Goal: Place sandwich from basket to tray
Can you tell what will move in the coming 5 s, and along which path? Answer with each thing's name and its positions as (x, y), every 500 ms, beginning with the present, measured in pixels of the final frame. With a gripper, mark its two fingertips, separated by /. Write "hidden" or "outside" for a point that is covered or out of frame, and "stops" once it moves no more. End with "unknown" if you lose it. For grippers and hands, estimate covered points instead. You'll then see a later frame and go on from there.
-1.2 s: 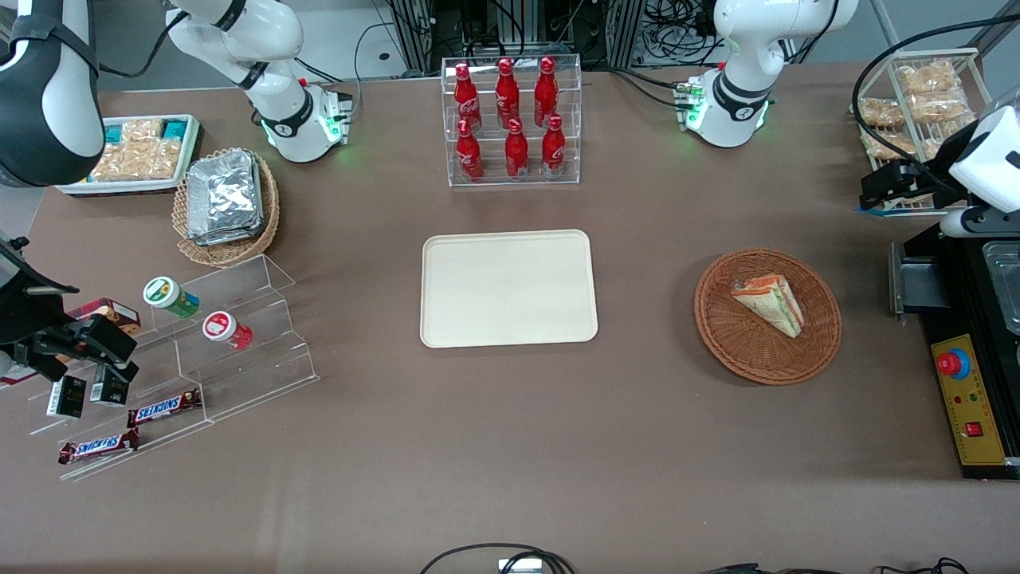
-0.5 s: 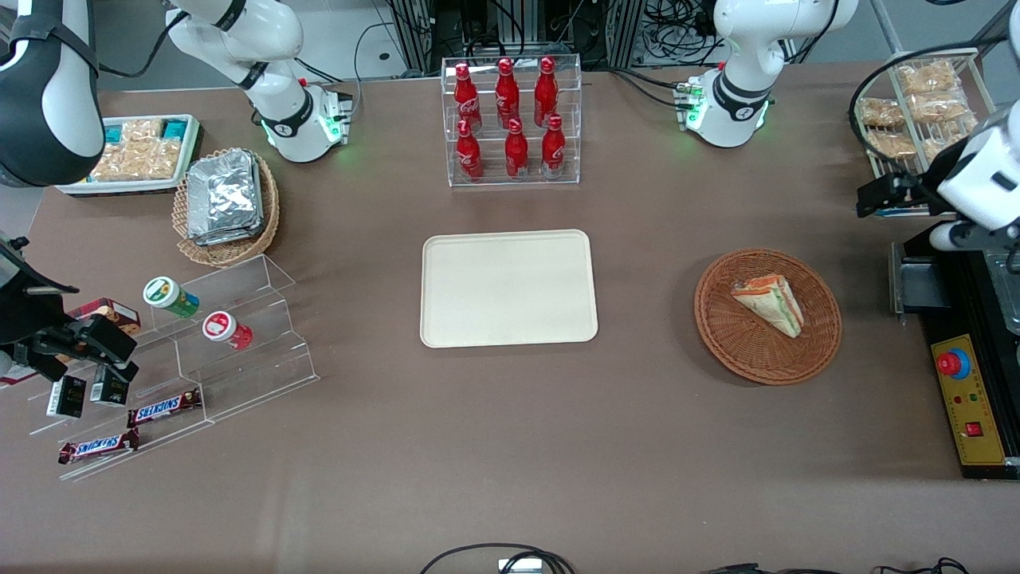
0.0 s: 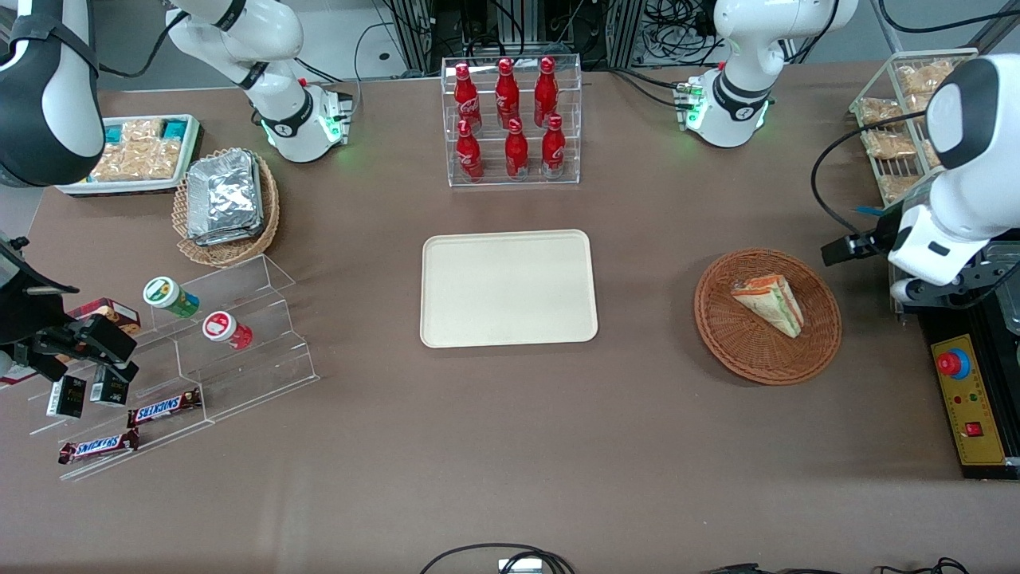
wrapped triangular sandwich: (771, 303) (771, 303) (771, 303) (771, 303) (772, 303) (776, 303) (789, 301) (789, 295) (728, 299) (659, 289) (607, 278)
gripper: (828, 260)/(882, 247) (802, 286)/(845, 265) (789, 299)/(823, 273) (772, 305)/(802, 278) (762, 308)/(789, 281) (766, 304)/(778, 291) (784, 299)/(790, 293) (800, 285)/(810, 282) (727, 282)/(738, 282) (652, 259)/(662, 260) (601, 251)/(611, 252)

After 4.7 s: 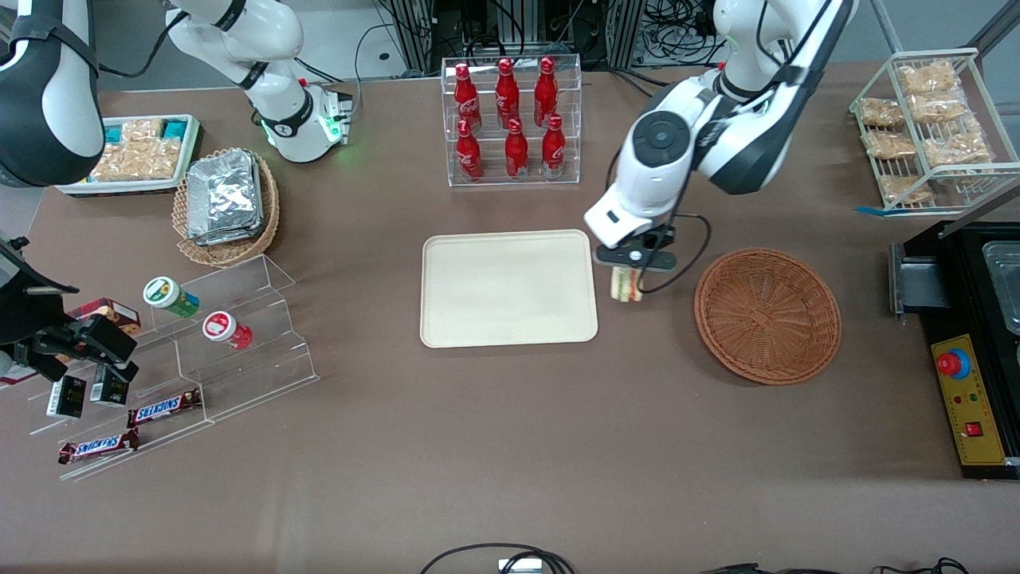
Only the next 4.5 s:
wrapped triangular sandwich: (626, 279) (593, 277) (564, 274) (551, 273) (551, 273) (551, 273) hidden (551, 273) stops
gripper: (626, 251)/(636, 252) (586, 254)/(596, 255) (558, 264)/(567, 265) (550, 262)/(559, 263) (549, 263)/(558, 264) (533, 266)/(569, 266) (548, 297)/(591, 288) (610, 324)/(653, 305) (679, 342)/(722, 313) (739, 316)/(791, 292)

